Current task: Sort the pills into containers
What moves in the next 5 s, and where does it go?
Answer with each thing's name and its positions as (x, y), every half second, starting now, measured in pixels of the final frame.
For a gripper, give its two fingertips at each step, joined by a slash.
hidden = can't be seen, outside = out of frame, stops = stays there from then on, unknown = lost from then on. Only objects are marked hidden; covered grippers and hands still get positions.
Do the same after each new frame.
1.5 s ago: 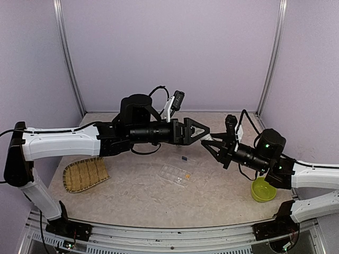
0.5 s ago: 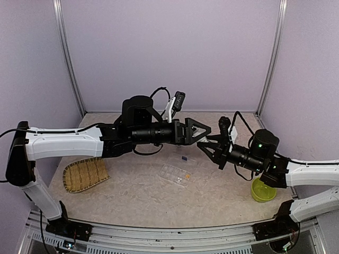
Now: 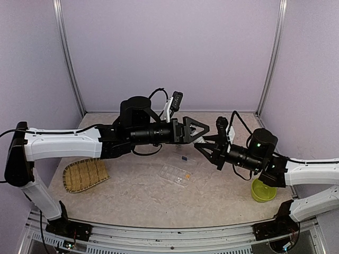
white pill bottle: (199, 137) (201, 137) (203, 137) (202, 139) (202, 140) (201, 137) (199, 135) (199, 143) (199, 147) (200, 149) (201, 150)
robot's left gripper: (196, 131)/(209, 129) (192, 132)/(202, 130) (191, 134)/(200, 131) (197, 136)/(200, 136) (197, 139)/(200, 138) (195, 134)/(199, 134) (193, 132)/(196, 132) (194, 139)/(196, 141) (194, 142)/(196, 145) (196, 145)/(197, 147) (198, 146)/(198, 148)
robot's right gripper: (196, 144)/(199, 140) (199, 143)/(202, 138) (200, 142)/(203, 137) (199, 144)/(202, 139) (198, 146)/(202, 141) (193, 156)/(204, 136) (195, 158)/(204, 137) (205, 152)/(207, 135) (208, 160)/(201, 149) (206, 159)/(198, 152) (202, 158)/(198, 156)

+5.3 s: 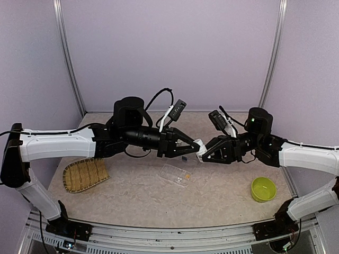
white pill bottle: (201, 150) (202, 150) (205, 148) (203, 147) (202, 148) (201, 154) (197, 153) (180, 141) hidden hidden hidden
robot's left gripper: (198, 146)/(199, 148) (198, 145)/(199, 148) (201, 145)/(202, 147) (201, 144)/(202, 147) (198, 146)/(198, 149) (197, 150)/(197, 153) (196, 150)/(196, 153) (181, 136)/(184, 138) (150, 130)/(155, 130) (141, 143)/(146, 143) (140, 145)/(150, 145)
robot's right gripper: (202, 159)/(198, 157) (204, 160)/(196, 155) (200, 159)/(194, 157) (201, 160)/(193, 156) (205, 157)/(196, 153) (203, 158)/(198, 156) (203, 160)/(196, 156) (198, 150)/(200, 141) (200, 145)/(210, 137) (201, 147)/(211, 138) (201, 148)/(211, 139)

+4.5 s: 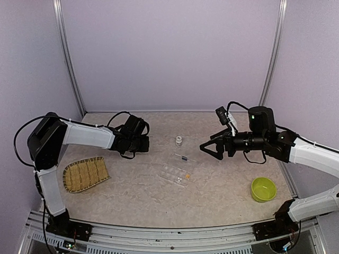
robot's left gripper: (141, 145)/(146, 145) (139, 145)/(151, 145) (141, 138)/(159, 137) (149, 156)/(167, 156) (155, 164)/(172, 164) (158, 171)/(174, 171) (158, 172)/(173, 173) (160, 172)/(170, 173) (160, 174)/(168, 174) (160, 174)/(167, 174) (158, 175)/(163, 176)
robot's right gripper: (201, 147)/(211, 138) (201, 149)/(211, 140) (202, 148)/(213, 144) (200, 156)/(211, 156) (195, 159)/(206, 160) (193, 161)/(202, 164) (190, 157)/(197, 160) (191, 159)/(200, 162) (189, 159)/(196, 162) (187, 160)/(194, 164) (186, 160)/(192, 163)

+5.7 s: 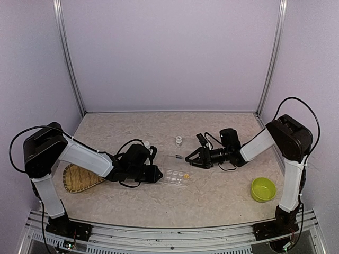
clear plastic pill organizer: (176, 170) (176, 171) (176, 171) (176, 171) (176, 172) (174, 176) (174, 176) (174, 177) (173, 180) (172, 182) (171, 183)
robot's left gripper: (159, 175)/(162, 176) (160, 175)/(162, 175) (160, 174)/(162, 174) (159, 174)/(162, 174) (159, 175)/(161, 175) (159, 175)/(161, 175) (158, 174)/(161, 174) (158, 167)/(161, 167) (151, 168)/(156, 168) (148, 166)/(154, 166) (146, 173)/(151, 172)
robot's right gripper: (186, 160)/(190, 164) (186, 159)/(188, 163) (186, 165)/(189, 166) (183, 165)/(185, 163) (181, 170)/(183, 166) (179, 177)/(182, 171) (179, 182)/(184, 173) (181, 184)/(184, 175) (177, 186)/(181, 177) (178, 188)/(181, 180) (176, 189)/(179, 180)

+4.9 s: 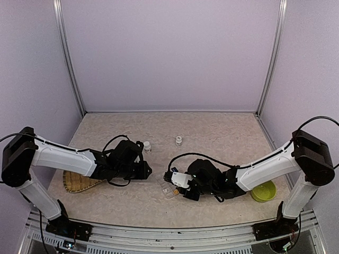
robot's left gripper: (146, 171)/(151, 171) (147, 182)/(150, 182) (152, 186)/(155, 186) (157, 186)/(159, 186) (157, 186)/(159, 186) (157, 186)/(159, 186) (157, 185)/(159, 185) (153, 177)/(156, 177) (157, 175)/(159, 175) (161, 181)/(163, 181) (159, 183)/(161, 183)
robot's right gripper: (177, 189)/(179, 180) (176, 188)/(178, 179) (175, 190)/(177, 180) (172, 195)/(174, 183) (168, 201)/(170, 187) (166, 205)/(168, 191) (163, 204)/(165, 190) stops

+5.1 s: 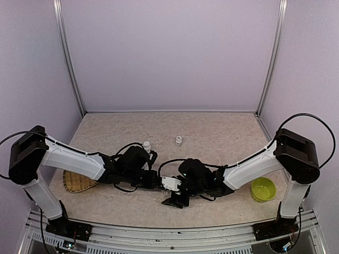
robot's left gripper: (159, 183)/(161, 183) (155, 186)/(157, 187) (153, 189)/(155, 189) (155, 189)/(157, 189) (155, 189)/(157, 189) (156, 189)/(158, 189) (158, 188)/(160, 188) (159, 188)/(160, 188) (163, 186)/(163, 186) (162, 186)/(163, 186) (158, 189)/(160, 189)
robot's right gripper: (163, 203)/(166, 189) (163, 203)/(166, 189) (165, 203)/(168, 189) (167, 203)/(169, 189) (168, 203)/(171, 189) (169, 202)/(172, 189) (169, 202)/(172, 189) (169, 201)/(172, 188) (169, 200)/(172, 188) (173, 198)/(177, 185) (177, 186)/(187, 169)

